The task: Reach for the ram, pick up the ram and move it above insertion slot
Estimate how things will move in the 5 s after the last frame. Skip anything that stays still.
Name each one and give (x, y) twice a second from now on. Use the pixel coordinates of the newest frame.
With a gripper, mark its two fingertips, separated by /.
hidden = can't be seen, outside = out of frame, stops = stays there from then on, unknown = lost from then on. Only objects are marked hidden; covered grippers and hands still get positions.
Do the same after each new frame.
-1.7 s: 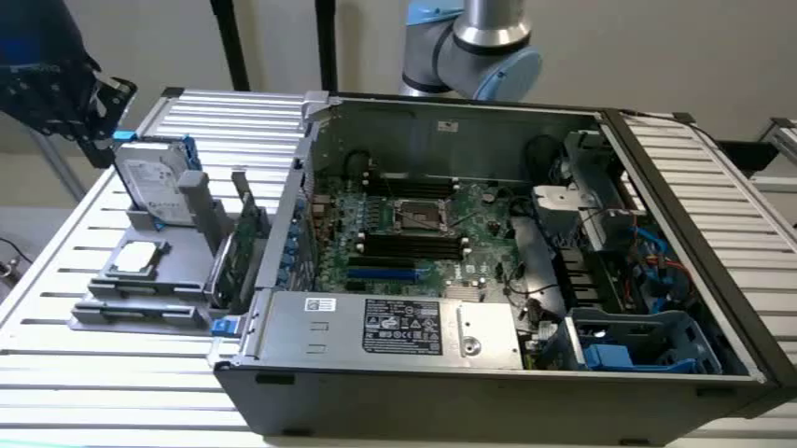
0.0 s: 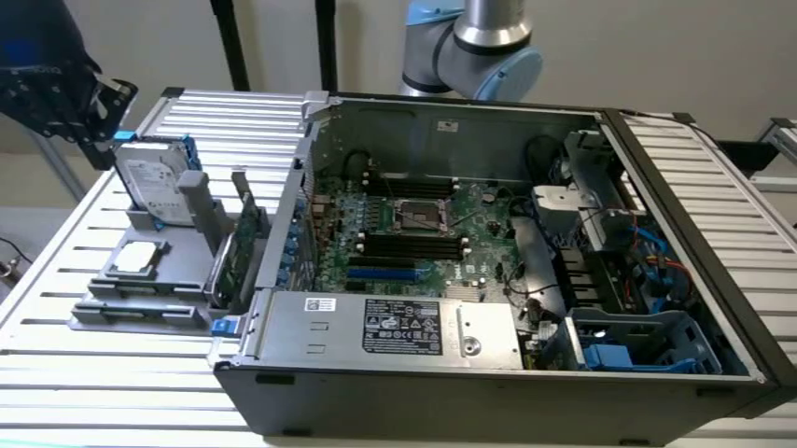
gripper: (107, 164)/(107, 164) (110, 171)/(109, 171) (107, 183)/(106, 183) (103, 196)/(103, 196) (99, 209)/(98, 209) (96, 219)/(96, 219) stops

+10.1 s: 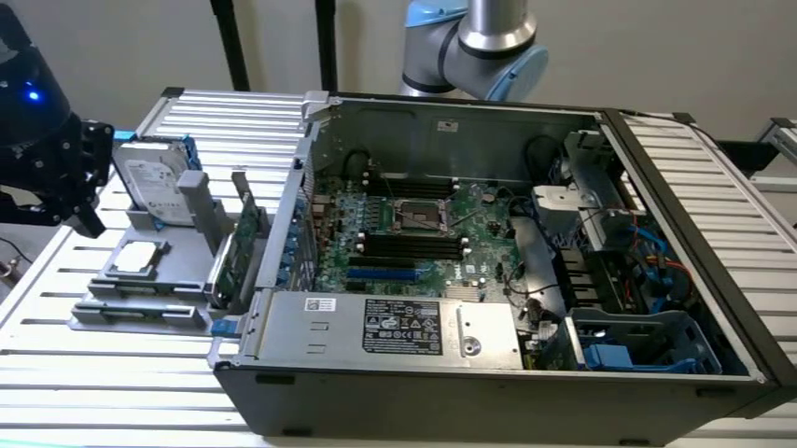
gripper: (94, 233)/(93, 233) (94, 234)/(94, 235) (94, 235)/(94, 235) (99, 230)/(89, 241) (104, 228)/(87, 249) (108, 234)/(92, 255) (112, 241)/(96, 261) (115, 248)/(99, 268) (118, 255)/(102, 276) (121, 261)/(106, 282) (124, 267)/(110, 287)

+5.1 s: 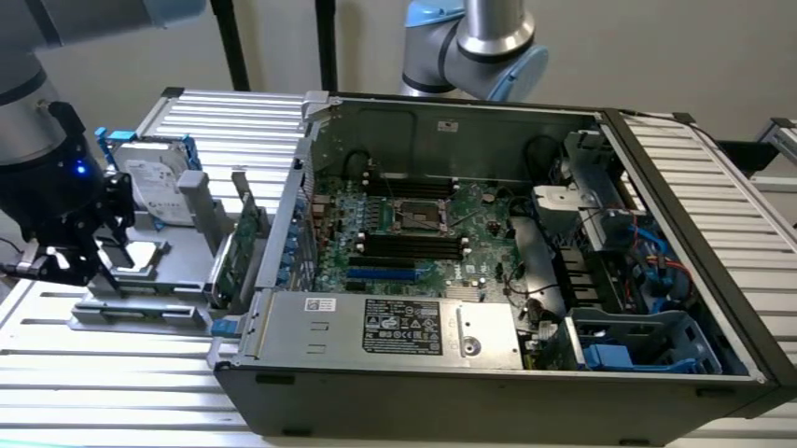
gripper: (125, 268)/(110, 288) (128, 273)/(114, 293) (132, 278)/(118, 298) (135, 283)/(121, 303) (138, 287)/(124, 308) (141, 292)/(128, 312) (144, 296)/(131, 316) (146, 300)/(135, 320) stops

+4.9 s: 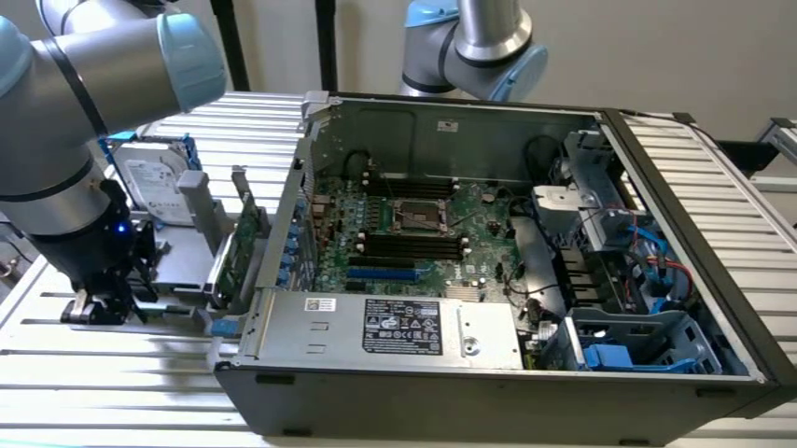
green RAM stick: (137, 312) (137, 312) (137, 312) (137, 312) (137, 312) (137, 312) (135, 311) (133, 309) (131, 306) (124, 298) (117, 287)
gripper: (149, 303)/(139, 323) (149, 303)/(139, 323) (147, 309)/(142, 318) (145, 312)/(144, 315) (145, 312)/(144, 315) (145, 312)/(144, 315) (145, 312)/(144, 315) (144, 311)/(143, 314) (141, 306)/(139, 309) (135, 299)/(134, 301) (127, 287)/(126, 290)

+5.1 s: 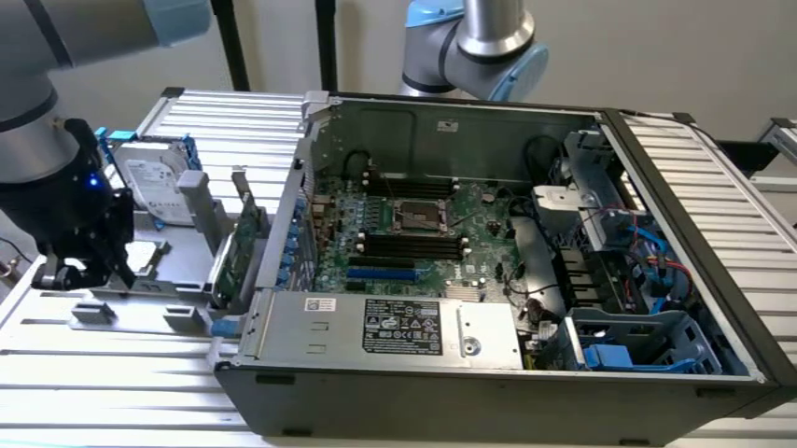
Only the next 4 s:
green RAM stick: (116, 285) (113, 273) (114, 260) (119, 248) (124, 236) (129, 224) (138, 212) (152, 200) (172, 191)
gripper: (126, 285)/(125, 287) (124, 273)/(123, 276) (123, 260)/(122, 263) (123, 247)/(121, 249) (128, 235)/(127, 237) (137, 223)/(136, 225) (151, 211)/(150, 213) (167, 199)/(166, 201) (187, 189)/(186, 192)

